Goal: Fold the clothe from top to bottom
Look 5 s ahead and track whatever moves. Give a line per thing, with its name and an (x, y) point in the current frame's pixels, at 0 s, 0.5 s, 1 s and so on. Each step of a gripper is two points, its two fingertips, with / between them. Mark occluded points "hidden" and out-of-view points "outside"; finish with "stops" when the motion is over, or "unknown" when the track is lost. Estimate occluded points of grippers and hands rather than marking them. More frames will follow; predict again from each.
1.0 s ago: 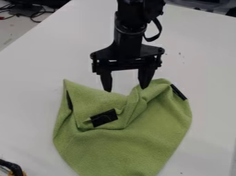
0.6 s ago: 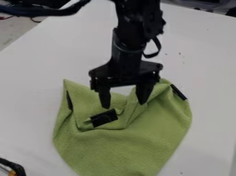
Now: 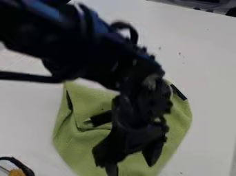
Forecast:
green cloth: (123, 129) (123, 129) (123, 129) (122, 130) (121, 130) (121, 130) (121, 130) (122, 129) (124, 127) (124, 124) (127, 109)
black robot gripper: (114, 175)/(151, 166) (116, 175)/(147, 175) (120, 175)/(143, 175) (124, 175)/(138, 175) (127, 158)/(138, 153) (125, 123)/(133, 120) (118, 149)/(138, 140) (112, 175)/(141, 170) (118, 175)/(139, 175) (122, 175)/(131, 175) (123, 124)/(130, 122)

